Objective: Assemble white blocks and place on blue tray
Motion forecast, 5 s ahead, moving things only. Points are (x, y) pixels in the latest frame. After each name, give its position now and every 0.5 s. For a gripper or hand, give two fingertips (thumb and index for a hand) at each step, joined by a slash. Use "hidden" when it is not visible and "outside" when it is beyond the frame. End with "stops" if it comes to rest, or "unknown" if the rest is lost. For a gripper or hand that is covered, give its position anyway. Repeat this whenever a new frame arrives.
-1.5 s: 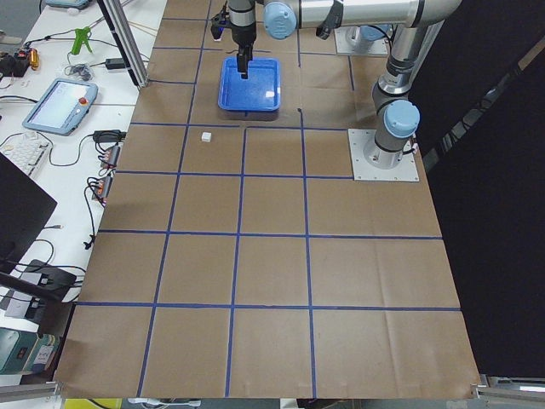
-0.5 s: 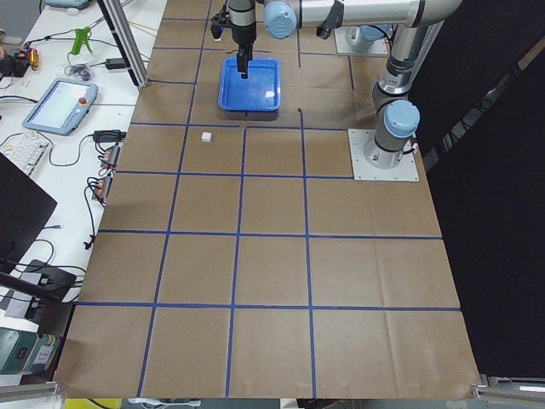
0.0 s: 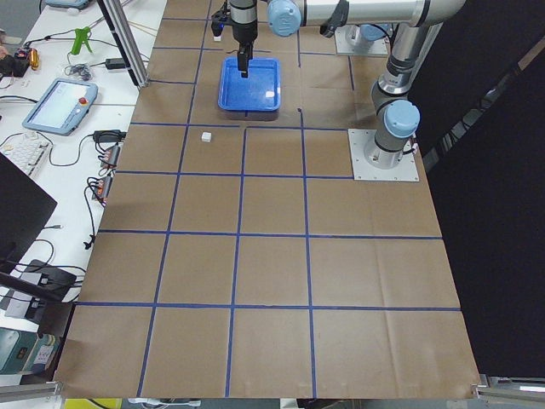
white block: (206, 136) (206, 136) (206, 136) (206, 136) (206, 136) (208, 133) (216, 121) (226, 107) (234, 98) (241, 91) (249, 85)
human hand: (4, 52)/(9, 55) (4, 46)/(9, 50) (3, 40)/(9, 44) (8, 29)/(12, 32) (12, 20)/(16, 23) (16, 24)/(21, 25) (20, 30)/(23, 33) (22, 36)/(24, 42) (22, 42)/(22, 48) (21, 47)/(19, 53) (20, 51)/(17, 58)
robot's left gripper: (244, 79)/(249, 61) (218, 105)/(222, 88) (203, 129)/(208, 112) (201, 140)/(206, 124) (206, 142)/(209, 129) (208, 138)/(210, 131) (212, 129)/(214, 122) (229, 105)/(235, 99) (235, 88)/(244, 86) (241, 84)/(249, 84) (247, 90)/(256, 90)
robot's right gripper: outside outside outside outside outside outside outside (241, 2)/(222, 2) (235, 16)/(217, 17) (235, 27)/(218, 28) (233, 31)/(216, 31)

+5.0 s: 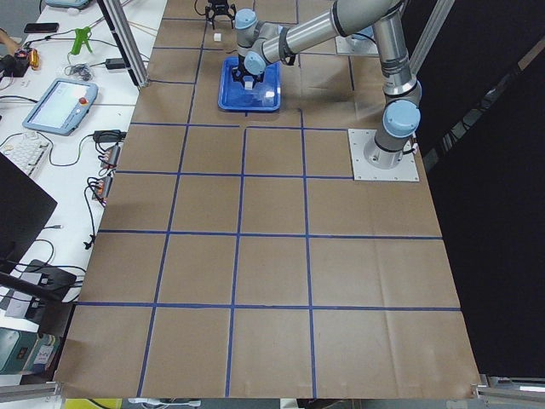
white block: (217, 37) (217, 37) (217, 37) (217, 37) hidden hidden (215, 25) (224, 38) (234, 53) (243, 66) (249, 77)
robot's left gripper: (247, 89)/(255, 89) (249, 92)/(257, 92) (240, 86)/(259, 86) (229, 61)/(250, 61) (225, 48)/(248, 46) (221, 59)/(240, 50) (236, 65)/(246, 50) (254, 72)/(258, 57) stops
robot's right gripper: (233, 30)/(216, 31) (232, 33)/(216, 34) (231, 35)/(215, 36) (230, 36)/(214, 36) (229, 37)/(214, 37) (224, 38)/(217, 38) (221, 30)/(215, 29) (225, 27)/(218, 27) (238, 48)/(231, 47) (251, 72)/(244, 71) (258, 82)/(251, 80)

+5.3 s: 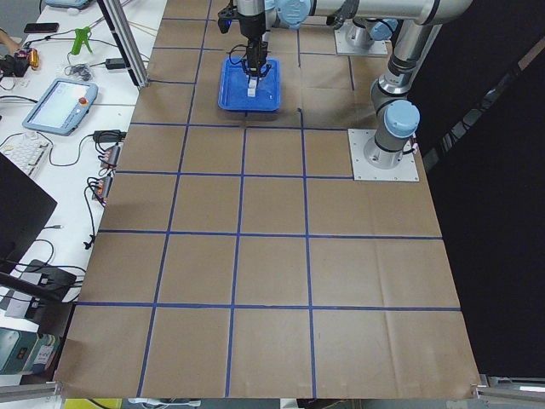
robot's right gripper: (257, 86)/(250, 84) (255, 87)/(248, 85) (254, 87)/(247, 85) (256, 88)/(249, 87) (256, 89)/(249, 87) (256, 89)/(249, 87) (257, 90)/(250, 89) (257, 90)/(250, 89) (261, 90)/(247, 87) (262, 88)/(243, 83) (260, 71)/(241, 67)

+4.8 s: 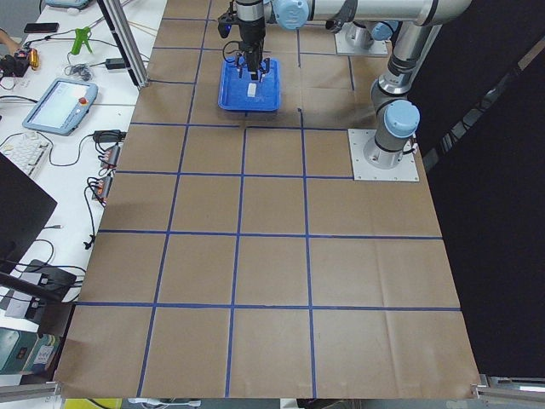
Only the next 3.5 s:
robot's right gripper: (260, 81)/(242, 76) (260, 52)/(242, 47) (258, 20)/(244, 11) outside outside outside outside outside

